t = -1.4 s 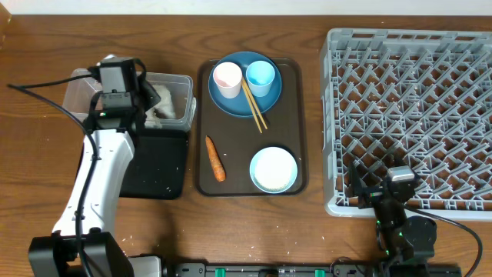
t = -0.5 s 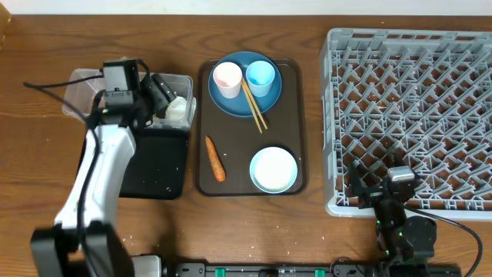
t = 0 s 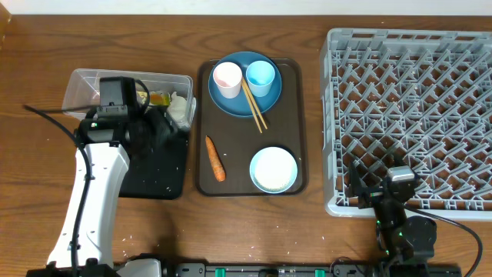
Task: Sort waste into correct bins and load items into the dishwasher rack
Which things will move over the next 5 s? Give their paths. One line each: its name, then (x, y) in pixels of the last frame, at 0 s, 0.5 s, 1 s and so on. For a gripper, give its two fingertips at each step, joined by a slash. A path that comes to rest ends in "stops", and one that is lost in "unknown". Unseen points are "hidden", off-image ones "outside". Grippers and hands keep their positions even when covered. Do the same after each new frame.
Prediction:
orange carrot: (215, 159) (215, 159) (215, 159) (215, 159) (215, 159) (215, 159) (215, 159) (215, 160) (208, 157) (192, 149) (166, 155)
robot's left gripper: (151, 141)/(174, 127) (178, 162)/(201, 151) (191, 163)/(216, 156) (194, 166)/(218, 160) (198, 168)/(220, 162) (203, 165)/(225, 160) (204, 167)/(225, 162) (207, 168)/(222, 165) (214, 164)/(221, 163) (188, 151)/(195, 148) (131, 162)/(136, 156)

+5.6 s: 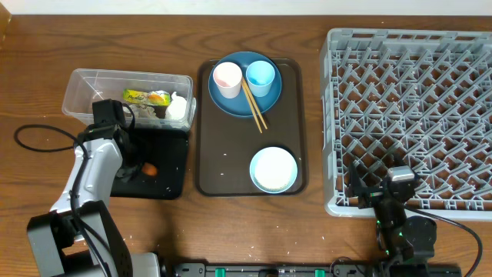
robot's left gripper: (134, 167)/(142, 157) (131, 162)/(146, 144) (166, 159)/(188, 144) (235, 161)/(261, 159) (266, 170)/(292, 172) (251, 163)/(277, 165) (251, 163)/(275, 165) (269, 169)/(292, 175) (287, 171)/(309, 183) (291, 174)/(306, 183) (292, 173)/(296, 175)

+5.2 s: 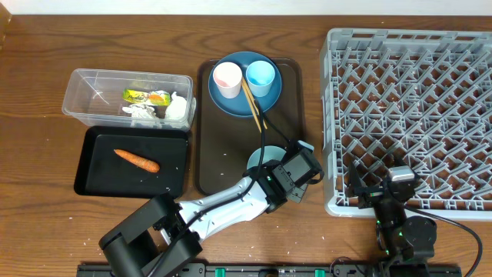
light blue bowl: (271, 168) (271, 166) (271, 165) (254, 156) (238, 148) (214, 139) (174, 135) (159, 142) (157, 148) (154, 147) (152, 144)
white rice: (271, 168) (271, 166) (271, 165) (254, 156) (238, 148) (224, 142) hidden (156, 144) (151, 153) (142, 166) (142, 171)
robot's left gripper: (292, 173)/(295, 175) (293, 173)/(294, 174) (292, 173)/(293, 173) (291, 173)/(292, 174) (284, 161)/(285, 162) (231, 137)/(232, 138) (190, 128)/(191, 128) (171, 127)/(172, 126) (163, 136)/(163, 136) (146, 139)/(147, 139) (146, 137)/(146, 137)

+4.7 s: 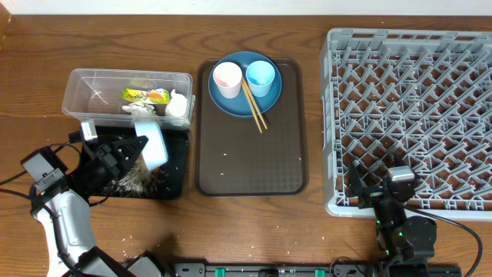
light blue bowl: (151, 145) (153, 143) (155, 145) (157, 147) (158, 148) (158, 148) (158, 148) (158, 148) (159, 151) (162, 155) (170, 156)
robot's left gripper: (145, 138)/(145, 138) (146, 137)/(146, 137) (146, 137)/(146, 137) (147, 139)/(147, 138) (147, 138)/(147, 138) (147, 138)/(147, 138) (147, 138)/(147, 138) (148, 139)/(148, 139) (148, 140)/(148, 139) (165, 140)/(165, 140) (191, 141)/(191, 141)

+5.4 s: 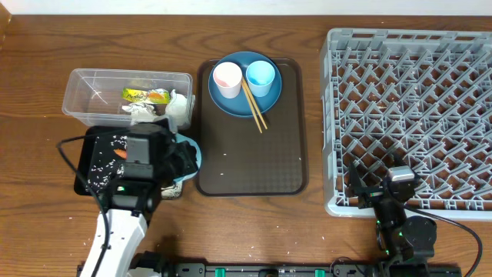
light blue bowl: (177, 158) (191, 156) (206, 152) (212, 152) (227, 161) (230, 162) stops
robot's left gripper: (194, 149)/(194, 149) (211, 151)/(212, 151) (229, 152)/(230, 152) (237, 154)/(238, 154) (249, 163)/(250, 163) (249, 164)/(260, 167) (249, 161)/(260, 164) (212, 153)/(226, 154) (204, 150)/(223, 147) (221, 101)/(241, 96) (194, 88)/(214, 83)

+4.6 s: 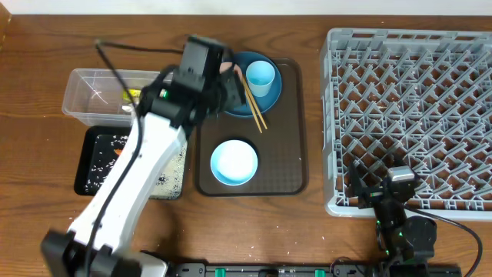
robot's left gripper: (221, 91)/(242, 86) (191, 88)/(210, 84) (193, 81)/(209, 78) (197, 86)/(215, 83) (201, 84)/(233, 81) (207, 81)/(229, 78) (210, 84)/(230, 82) (210, 85)/(225, 83) (215, 84)/(219, 84) (216, 86)/(217, 86) (210, 78)/(211, 78)

